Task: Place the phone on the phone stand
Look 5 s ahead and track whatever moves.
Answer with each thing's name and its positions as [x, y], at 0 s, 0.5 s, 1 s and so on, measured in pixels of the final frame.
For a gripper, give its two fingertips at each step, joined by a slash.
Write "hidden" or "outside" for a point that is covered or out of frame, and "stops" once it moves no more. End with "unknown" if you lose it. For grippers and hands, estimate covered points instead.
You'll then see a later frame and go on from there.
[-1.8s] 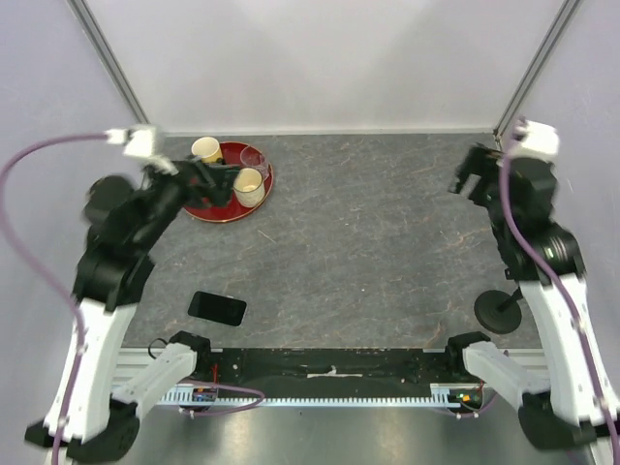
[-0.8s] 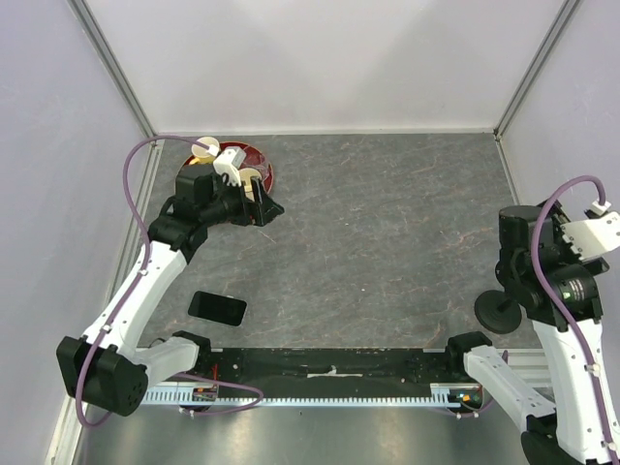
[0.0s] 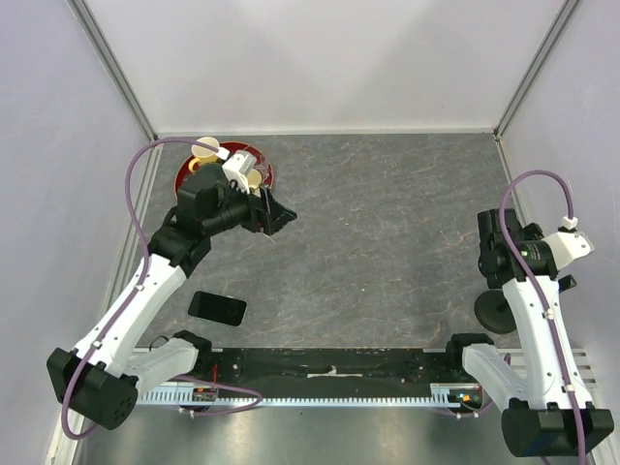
black phone stand with round base: [507, 300] [507, 300] [504, 297] [467, 275] [382, 263] [330, 267] [331, 271] [333, 274] stops
robot's left gripper: [275, 206]/[295, 214] [279, 210]/[300, 219] [280, 210]/[300, 219] [280, 210]/[300, 219] [278, 209]/[299, 218] [273, 208]/[296, 216] [273, 208]/[296, 216] [274, 210]/[297, 217] [275, 211]/[298, 218] [224, 220]/[257, 211] [198, 295]/[222, 270]
robot's right gripper: [523, 261]/[543, 295] [517, 272]/[535, 304] [515, 272]/[532, 301] [485, 251]/[510, 272] [350, 245]/[376, 237] [319, 255]/[341, 239] [314, 268]/[342, 248] [324, 268]/[355, 252] [335, 266]/[366, 250] [317, 270]/[348, 249] [332, 268]/[364, 246]

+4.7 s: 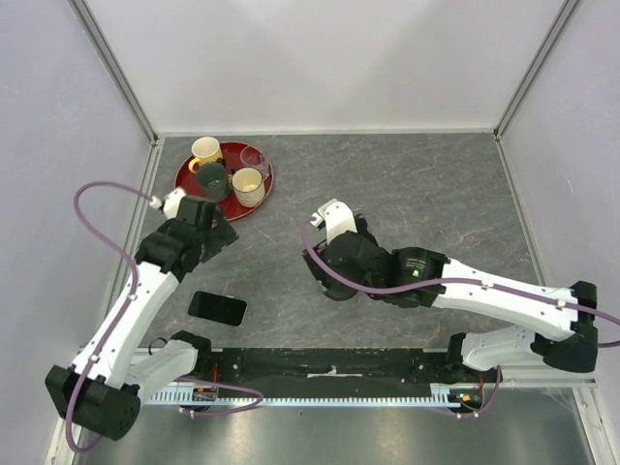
black smartphone: [217, 308] [217, 308] [217, 308] [217, 308] [217, 308] [217, 308] [217, 308] [217, 308] [217, 308] [216, 306] [222, 279]
robot's left gripper: [200, 256]/[229, 235] [203, 306]/[223, 277] [214, 328]/[225, 299] [215, 327]/[221, 297] [215, 322]/[220, 293] [215, 325]/[220, 296] [216, 324]/[221, 296] [217, 324]/[220, 297] [217, 324]/[220, 296] [217, 324]/[220, 295] [220, 293]/[221, 266]
robot's right gripper: [317, 266]/[349, 244] [342, 270]/[374, 248] [371, 270]/[402, 247] [375, 273]/[406, 249] [376, 273]/[407, 249] [380, 273]/[410, 248] [377, 274]/[407, 249] stops

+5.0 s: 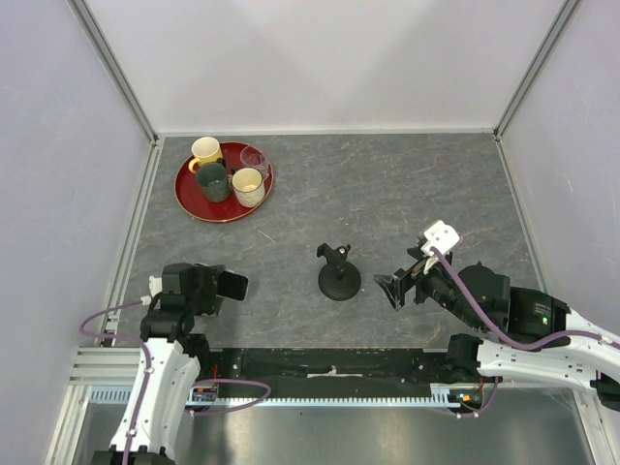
black smartphone: [221, 282] [230, 232] [268, 208] [295, 210] [298, 213] [297, 214] [328, 231] [332, 257] [318, 252] [316, 249] [295, 227]
robot's left gripper: [220, 295]/[221, 268] [228, 253]/[233, 233] [266, 205]/[280, 205] [293, 218]/[311, 216] [294, 218]/[312, 215] [293, 220]/[309, 216] [298, 224]/[300, 247] [307, 220]/[305, 252] [318, 227]/[315, 246] [318, 227]/[317, 234] [293, 209]/[294, 209]
robot's right gripper: [375, 275]/[405, 250] [373, 275]/[403, 250] [336, 266]/[365, 241] [292, 255]/[319, 232] [294, 241]/[314, 228] [306, 230]/[308, 229] [336, 245]/[337, 243] [341, 274]/[341, 272] [321, 269]/[321, 267] [319, 265]/[319, 263] [316, 276]/[331, 251]

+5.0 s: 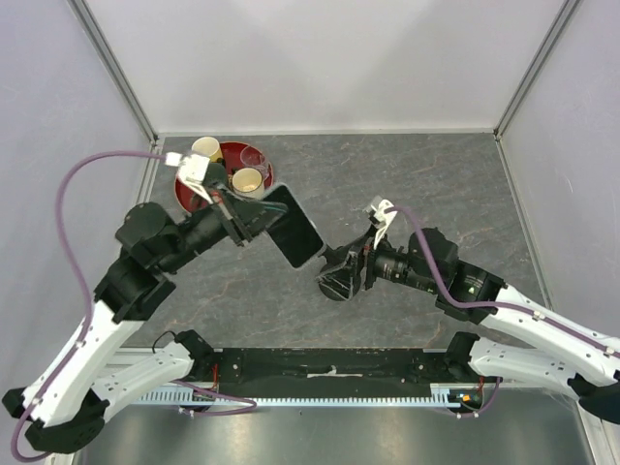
black smartphone: [294, 226] [217, 223] [239, 232] [265, 236] [289, 249] [299, 257] [297, 250] [300, 249] [304, 250] [324, 261] [329, 274]
black phone stand with round base: [337, 274] [337, 274] [337, 274] [341, 275] [336, 280] [330, 286] [330, 286] stops
robot's left gripper: [283, 203]/[284, 204] [205, 208]/[207, 207] [231, 214]/[233, 213] [259, 216]/[261, 216] [293, 229]/[294, 230] [305, 236]/[306, 238] [300, 233]/[301, 234] [302, 231]/[303, 233] [306, 232]/[307, 233] [329, 247]/[329, 249] [335, 261]/[335, 263]
robot's right gripper: [318, 275]/[336, 252] [342, 270]/[363, 258] [333, 272]/[354, 263] [342, 268]/[350, 263] [335, 281]/[340, 273] [331, 279]/[348, 258] [343, 268]/[358, 257] [334, 282]/[350, 265] [346, 275]/[354, 269] [353, 276]/[377, 258] [362, 282]/[382, 269]

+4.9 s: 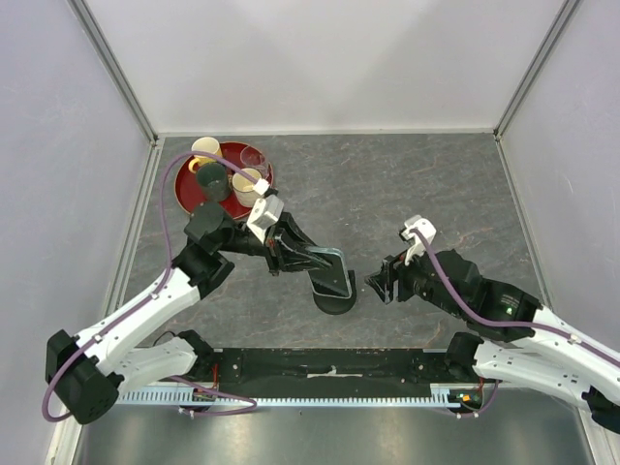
black smartphone: [329, 272] [328, 281] [316, 288] [315, 290] [319, 288] [329, 284] [341, 281] [351, 278] [341, 278] [333, 273] [328, 267]
black phone stand with round base: [335, 287] [335, 287] [335, 287] [335, 287] [332, 289] [331, 291] [330, 293] [328, 295] [327, 294] [325, 286] [324, 279]
robot's left gripper: [333, 260]/[332, 263] [335, 269]/[333, 272] [320, 277]/[319, 280] [320, 280]/[319, 282] [324, 277]/[323, 279] [339, 269]/[338, 272] [357, 270]/[356, 273] [357, 270]/[356, 272] [353, 265]/[353, 267] [335, 258]/[336, 260] [334, 254]/[335, 256]
robot's right gripper: [366, 277]/[385, 265] [353, 283]/[360, 277] [349, 285]/[359, 277] [349, 283]/[357, 277] [350, 275]/[353, 274] [353, 271]/[353, 271] [352, 270]/[352, 270] [352, 269]/[352, 269] [355, 267]/[355, 267] [346, 266]/[346, 266] [346, 267]/[349, 266]

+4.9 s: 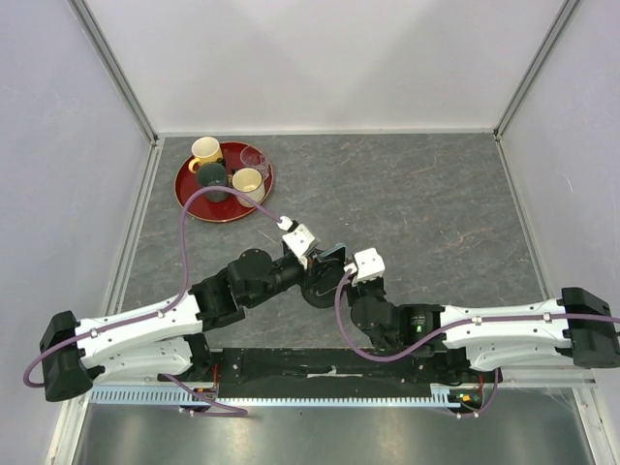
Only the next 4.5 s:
black smartphone: [329, 269] [322, 250] [310, 257] [306, 259] [306, 261] [306, 263] [306, 262] [309, 255] hidden hidden
black phone stand with round base: [325, 281] [318, 267] [309, 273] [305, 274] [305, 274] [306, 274] [307, 274] [343, 273] [430, 280] [517, 287]
robot's left gripper: [334, 254]/[335, 255] [323, 237]/[325, 239] [311, 244]/[313, 245] [280, 259]/[305, 277] [258, 257]/[277, 283] [247, 266]/[264, 294] [248, 267]/[264, 295] [254, 266]/[271, 294] [257, 268]/[272, 298] [256, 269]/[270, 301]
robot's right gripper: [348, 266]/[348, 266] [335, 301]/[351, 285] [337, 288]/[356, 270] [323, 278]/[337, 255] [310, 239]/[315, 209] [297, 271]/[293, 250] [298, 258]/[298, 254] [336, 224]/[339, 223] [484, 222]/[487, 225] [548, 262]/[550, 266]

